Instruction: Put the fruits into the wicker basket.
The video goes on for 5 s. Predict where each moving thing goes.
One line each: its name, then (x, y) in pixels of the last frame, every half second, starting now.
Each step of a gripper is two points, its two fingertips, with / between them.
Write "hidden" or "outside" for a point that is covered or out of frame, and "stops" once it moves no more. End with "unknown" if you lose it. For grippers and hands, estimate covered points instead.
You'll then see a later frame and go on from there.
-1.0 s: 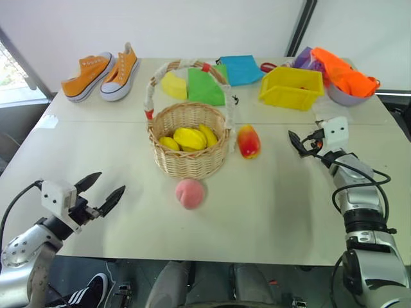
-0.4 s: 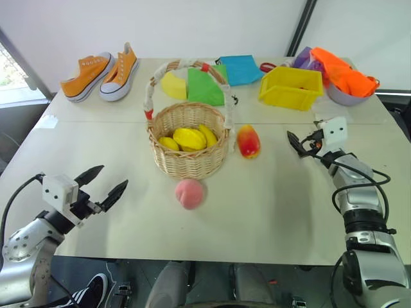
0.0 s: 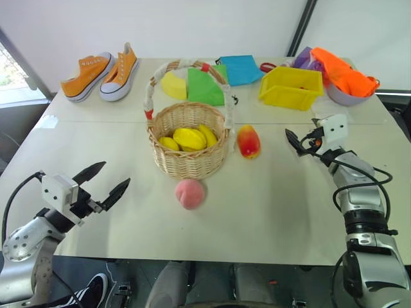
red-yellow mango: (249, 142) (249, 142) (249, 142) (250, 141) (266, 130) (256, 157) (214, 142) (194, 139) (179, 137) stops
left gripper: (107, 162)/(130, 178) (114, 165)/(134, 186) (128, 166)/(146, 192) (132, 165)/(152, 191) (130, 164)/(150, 188) (119, 158)/(141, 179) (121, 158)/(142, 179) (124, 159)/(144, 181) (131, 159)/(150, 184) (155, 167)/(172, 191) (180, 176)/(195, 198)
right gripper: (285, 129)/(312, 119) (261, 139)/(283, 128) (240, 141)/(256, 127) (241, 146)/(253, 131) (257, 137)/(270, 124) (254, 172)/(268, 151) (223, 153)/(238, 129) (216, 144)/(230, 118) (217, 145)/(230, 116) (232, 160)/(242, 128) (247, 174)/(255, 141)

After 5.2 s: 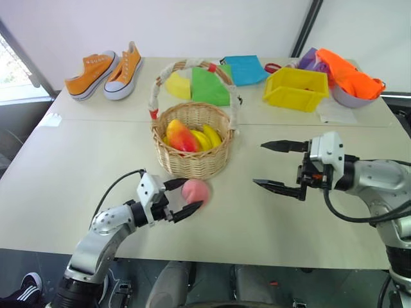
red-yellow mango: (182, 137) (180, 137) (180, 137) (179, 137) (178, 137) (178, 137) (214, 132) (259, 126) (297, 123) (308, 131) (308, 130)
pink peach: (195, 193) (194, 199) (184, 148) (185, 115) (201, 119) (203, 119) (241, 115) (288, 110) (328, 110) (340, 123) (339, 123)
wicker basket: (193, 131) (193, 131) (192, 132) (191, 132) (190, 132) (191, 132) (229, 126) (277, 118) (317, 115) (327, 126) (327, 126)
left gripper: (189, 179)/(204, 201) (187, 186)/(202, 205) (174, 137)/(193, 151) (163, 109)/(185, 123) (156, 120)/(179, 142) (108, 144)/(132, 163) (124, 142)/(146, 162) (156, 136)/(174, 158) (183, 132)/(199, 156) (191, 137)/(206, 161) (182, 136)/(197, 158)
right gripper: (252, 180)/(260, 146) (251, 179)/(258, 144) (249, 164)/(259, 131) (245, 148)/(260, 119) (240, 135)/(259, 110) (218, 110)/(245, 97) (258, 102)/(282, 93) (315, 94)/(332, 91) (361, 92)/(375, 92) (362, 110)/(387, 110) (353, 119)/(396, 121)

